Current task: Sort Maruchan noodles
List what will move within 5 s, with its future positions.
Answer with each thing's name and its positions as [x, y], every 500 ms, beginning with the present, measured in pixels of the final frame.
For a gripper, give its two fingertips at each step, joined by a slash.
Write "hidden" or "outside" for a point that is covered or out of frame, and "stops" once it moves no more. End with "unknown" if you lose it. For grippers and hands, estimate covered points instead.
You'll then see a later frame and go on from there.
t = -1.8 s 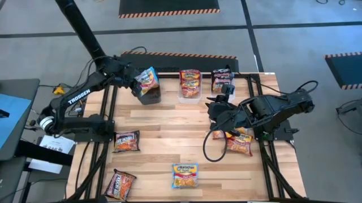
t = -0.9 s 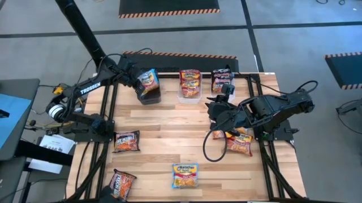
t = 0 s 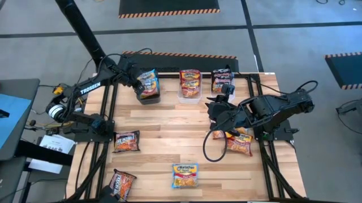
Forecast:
red Maruchan noodle packet: [239, 143] [239, 143] [239, 143] [239, 143] [239, 143] [239, 144] [239, 144] [240, 145] [235, 141] [223, 126] [210, 103]
robot's left gripper: [140, 82]/[142, 84] [143, 76]/[146, 78] [152, 92]/[153, 95] [157, 107]/[157, 111] [158, 115]/[158, 119] stops
robot's right gripper: [206, 103]/[208, 97] [207, 103]/[209, 97] [214, 113]/[218, 104] [229, 134]/[233, 125] [239, 146]/[244, 138] [237, 149]/[243, 143] [237, 149]/[242, 145] [240, 149]/[241, 149] [242, 147]/[242, 147] [229, 130]/[229, 130] [208, 108]/[208, 108]

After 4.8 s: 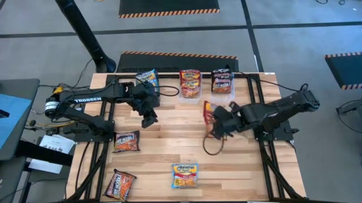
red Maruchan noodle packet: [213, 113] [205, 88] [196, 63] [201, 39] [189, 64] [189, 78] [189, 82] [191, 83] [189, 90] stops
robot's left gripper: [157, 117]/[158, 121] [156, 111]/[156, 115] [148, 106]/[148, 110] [147, 103]/[147, 107] [146, 104]/[146, 108] stops
robot's right gripper: [216, 118]/[216, 118] [199, 93]/[199, 93] [195, 67]/[195, 67] [201, 45]/[201, 45] [191, 65]/[191, 65] [192, 80]/[192, 80] [191, 88]/[191, 88] [193, 89]/[194, 87] [192, 91]/[195, 86] [188, 92]/[190, 89] [190, 96]/[192, 93]

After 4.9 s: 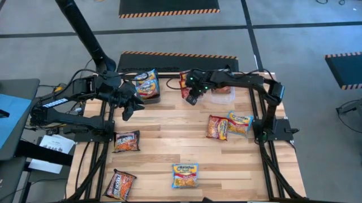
robot's left gripper: [144, 103]/[145, 107] [144, 103]/[144, 108] [144, 103]/[144, 108] [143, 104]/[144, 108] [138, 103]/[140, 107] [133, 110]/[135, 116] [125, 123]/[128, 129] [122, 132]/[125, 138] [123, 138]/[127, 143] [125, 139]/[129, 144] [126, 139]/[128, 141]
robot's right gripper: [189, 95]/[191, 92] [190, 97]/[192, 94] [189, 91]/[191, 88] [189, 95]/[190, 92] [189, 98]/[191, 95] [191, 104]/[192, 99] [194, 115]/[196, 108] [195, 128]/[196, 120] [193, 132]/[194, 125] stops

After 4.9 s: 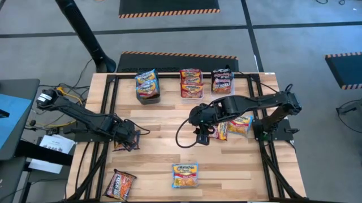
black Fire Noodle packet: [127, 141] [132, 142] [143, 142] [151, 142] [158, 140] [162, 139] [162, 139] [163, 143] stops
robot's left gripper: [125, 139]/[128, 142] [134, 143]/[134, 143] [142, 142]/[142, 142] [149, 142]/[149, 142] [156, 140]/[156, 140] [159, 138]/[159, 138] [159, 138]/[159, 138] [159, 138]/[159, 138] [160, 138]/[160, 138] [164, 134]/[164, 134] [164, 133]/[164, 133]
robot's right gripper: [194, 133]/[195, 126] [194, 133]/[195, 126] [193, 131]/[195, 125] [189, 133]/[190, 127] [182, 130]/[184, 125] [179, 132]/[183, 127] [176, 137]/[179, 131] [171, 132]/[172, 125] [167, 139]/[166, 130] [165, 143]/[163, 135] [166, 148]/[163, 140]

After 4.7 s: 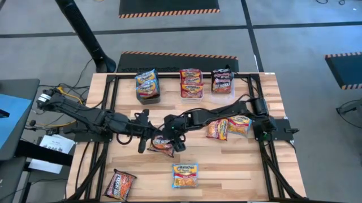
black Fire Noodle packet: [162, 145] [162, 145] [161, 144] [162, 143] [175, 130] [190, 119] [200, 115] [210, 108] [220, 98] [224, 90] [223, 86]
robot's right gripper: [166, 145]/[163, 136] [165, 149]/[163, 141] [167, 147]/[165, 140] [166, 144]/[166, 143] [176, 132]/[176, 132] [187, 121]/[187, 121] [198, 117]/[198, 117] [211, 112]/[211, 111] [226, 101]/[226, 101] [230, 90]/[230, 90] [225, 88]/[225, 88]

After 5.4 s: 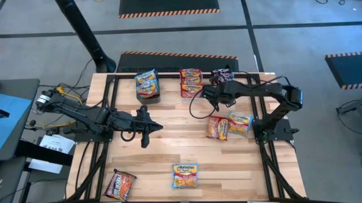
robot's right gripper: [222, 86]/[222, 86] [225, 85]/[224, 83] [225, 85]/[225, 82] [228, 86]/[227, 82] [227, 86]/[226, 81] [225, 91]/[225, 86] [224, 94]/[226, 89] [226, 97]/[227, 93] [229, 94]/[231, 90] [229, 95]/[230, 92] [216, 91]/[218, 88]

